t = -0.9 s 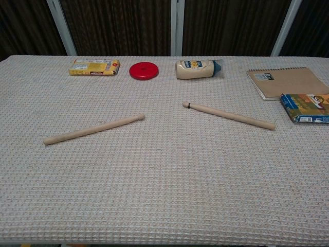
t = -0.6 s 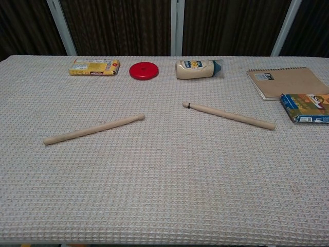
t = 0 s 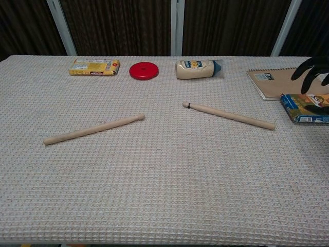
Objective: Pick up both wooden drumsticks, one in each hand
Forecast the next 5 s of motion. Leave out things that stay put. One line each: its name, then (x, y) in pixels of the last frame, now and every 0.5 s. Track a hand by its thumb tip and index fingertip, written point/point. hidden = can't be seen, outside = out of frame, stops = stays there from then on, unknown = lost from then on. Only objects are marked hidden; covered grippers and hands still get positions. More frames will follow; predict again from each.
wooden drumstick with black band: (229, 115) (229, 115) (229, 115) (229, 115) (229, 115) (229, 115) (230, 106) (248, 68) (268, 46) (270, 53) (268, 60)
left robot hand: outside outside outside outside outside outside outside (9, 95)/(21, 61) (48, 121)/(57, 92) (64, 144)/(71, 120) (66, 146)/(71, 128)
right robot hand: (305, 107)/(293, 79) (262, 127)/(252, 103) (251, 129)/(245, 113) (250, 126)/(244, 114) (249, 125)/(244, 115) (248, 124)/(244, 115) (251, 116)/(246, 107) (274, 80)/(269, 70) (295, 60)/(288, 49) (295, 66)/(288, 55) (293, 72)/(287, 62)

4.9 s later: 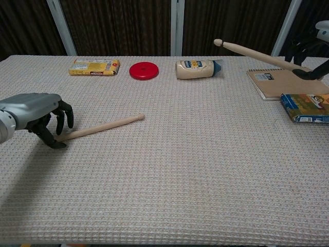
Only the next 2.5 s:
wooden drumstick with black band: (268, 59) (268, 62) (270, 65) (263, 68) (229, 68) (195, 65)
plain wooden drumstick: (94, 129) (94, 129) (95, 126) (101, 116) (118, 88) (132, 65)
left robot hand: (66, 146)/(71, 127) (65, 145)/(70, 131) (68, 141)/(71, 130) (73, 132)/(76, 123) (88, 110)/(92, 101) (102, 92)/(105, 84)
right robot hand: (294, 71)/(287, 62) (293, 74)/(287, 65) (294, 77)/(288, 68) (290, 82)/(283, 72) (261, 89)/(254, 77) (230, 92)/(223, 79)

